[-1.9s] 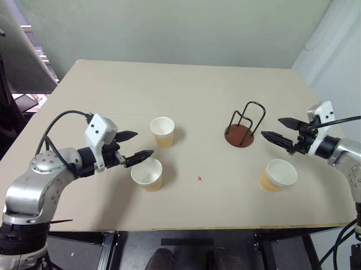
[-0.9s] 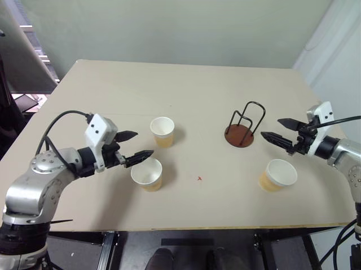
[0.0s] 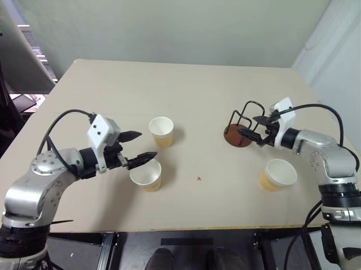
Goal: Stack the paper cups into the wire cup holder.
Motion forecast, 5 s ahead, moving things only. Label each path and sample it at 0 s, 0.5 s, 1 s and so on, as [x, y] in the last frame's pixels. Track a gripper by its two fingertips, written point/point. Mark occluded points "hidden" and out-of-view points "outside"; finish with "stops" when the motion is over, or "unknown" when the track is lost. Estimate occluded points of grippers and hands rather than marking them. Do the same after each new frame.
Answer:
wire cup holder with brown base: [243, 127] [244, 125] [222, 138] [213, 157] [204, 175] stops
orange and white paper cup: [278, 175] [278, 175] [278, 175] [278, 175] [278, 175] [278, 175] [278, 175] [276, 174] [257, 151] [234, 121] [222, 142]
left gripper: [142, 133]/[157, 152] [142, 133]/[158, 152] [151, 140]/[162, 165] [155, 145]/[165, 172] [159, 151]/[167, 178] [163, 151]/[171, 179] [167, 150]/[174, 180] [168, 152]/[175, 180] [166, 151]/[174, 180] [164, 151]/[172, 179] [161, 153]/[170, 181]
right gripper: [252, 118]/[237, 130] [246, 119]/[244, 123] [228, 133]/[227, 137] [220, 153]/[219, 159] [212, 173]/[212, 182] [234, 146]/[234, 176] [265, 159]/[262, 189] [271, 170]/[269, 190] [257, 151]/[254, 165] [240, 127]/[234, 136] [227, 146]/[222, 156]

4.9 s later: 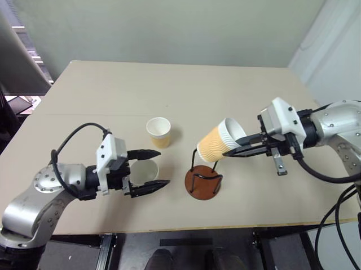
orange and white paper cup: [222, 141] [222, 148] [205, 171] [205, 171] [205, 171] [205, 171] [206, 171] [208, 172] [209, 172] stops
orange and white paper cup: [146, 174] [146, 174] [146, 174] [145, 173] [143, 172] [153, 162] [180, 145] [200, 145] [204, 153] [205, 157] [208, 160]
left gripper: [161, 153]/[170, 181] [161, 154]/[170, 181] [159, 154]/[169, 181] [153, 156]/[160, 173] [148, 158]/[151, 165] [156, 149]/[158, 152] [186, 129]/[189, 134] [208, 128]/[210, 133] [215, 132]/[214, 144] [218, 131]/[213, 155] [225, 130]/[219, 159]
right gripper: [227, 145]/[222, 154] [226, 152]/[222, 161] [219, 146]/[226, 178] [236, 142]/[239, 175] [252, 138]/[253, 172] [260, 134]/[260, 171] [260, 136]/[259, 174] [264, 140]/[259, 177] [267, 141]/[261, 177] stops

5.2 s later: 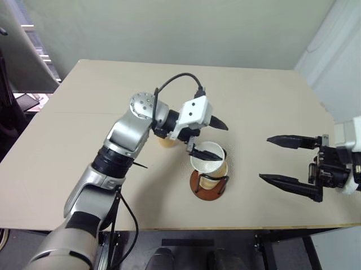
orange and white paper cup: [209, 160] [210, 167] [214, 167] stops
orange and white paper cup: [161, 132] [161, 132] [161, 132] [161, 132] [174, 135] [192, 137] [207, 151] [208, 155] [209, 158] [209, 162] [214, 164]
left gripper: [228, 129]/[223, 159] [200, 100]/[203, 127] [157, 109]/[165, 129] [161, 114]/[166, 132] [178, 117]/[182, 127] [201, 119]/[203, 125] [219, 133]/[220, 139] [215, 136]/[215, 144] [184, 129]/[185, 144] [154, 122]/[155, 144] [124, 127]/[126, 151]
right gripper: [266, 140]/[259, 175] [266, 139]/[258, 173] [263, 140]/[256, 174] [263, 141]/[255, 175] [266, 138]/[258, 173] [270, 137]/[262, 172] [272, 140]/[262, 175] [271, 142]/[262, 177] [272, 140]/[264, 173] [273, 138]/[266, 169] [276, 137]/[272, 165]

